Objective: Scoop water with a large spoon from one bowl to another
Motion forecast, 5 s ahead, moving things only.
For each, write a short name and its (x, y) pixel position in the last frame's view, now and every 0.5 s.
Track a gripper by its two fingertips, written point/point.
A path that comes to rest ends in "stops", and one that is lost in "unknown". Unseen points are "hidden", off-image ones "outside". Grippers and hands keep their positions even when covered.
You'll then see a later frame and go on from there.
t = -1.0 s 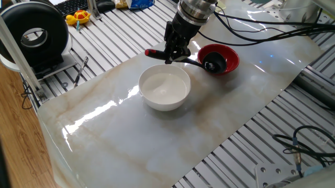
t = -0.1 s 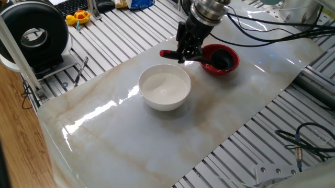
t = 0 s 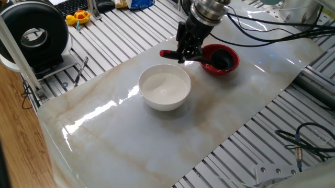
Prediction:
gripper: (178, 59)/(177, 59) (184, 60)/(184, 60) (184, 61)/(184, 60) (185, 62)/(184, 62) (187, 64)/(185, 60) (189, 66)/(184, 58) (190, 66)/(186, 57) (190, 61)/(190, 60) (202, 56)/(202, 56) (202, 54)/(202, 53) (195, 53)/(195, 52)

